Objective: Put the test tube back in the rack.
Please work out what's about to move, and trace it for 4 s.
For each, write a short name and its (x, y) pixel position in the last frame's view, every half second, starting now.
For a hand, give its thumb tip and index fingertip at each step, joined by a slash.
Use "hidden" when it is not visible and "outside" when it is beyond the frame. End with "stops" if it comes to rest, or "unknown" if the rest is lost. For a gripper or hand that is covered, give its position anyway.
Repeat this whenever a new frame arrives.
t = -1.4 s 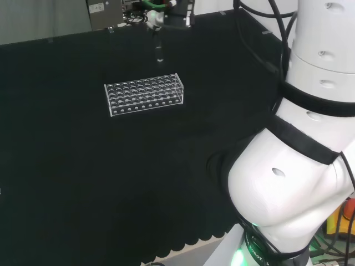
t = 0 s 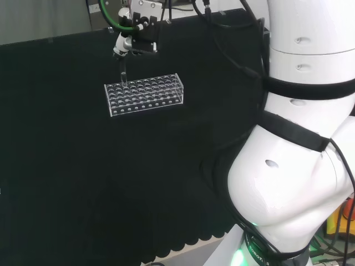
clear test tube: (123, 71) (125, 75) (127, 79) (128, 82) (127, 86) (127, 89) (127, 93) (126, 101) (125, 103)
robot hand: (119, 58)/(125, 56) (121, 61)/(127, 59) (123, 64)/(130, 62) (123, 68)/(131, 67) (123, 73)/(130, 71) (122, 78)/(130, 75) (123, 84)/(130, 80) (120, 90)/(128, 86) (120, 92)/(128, 88)

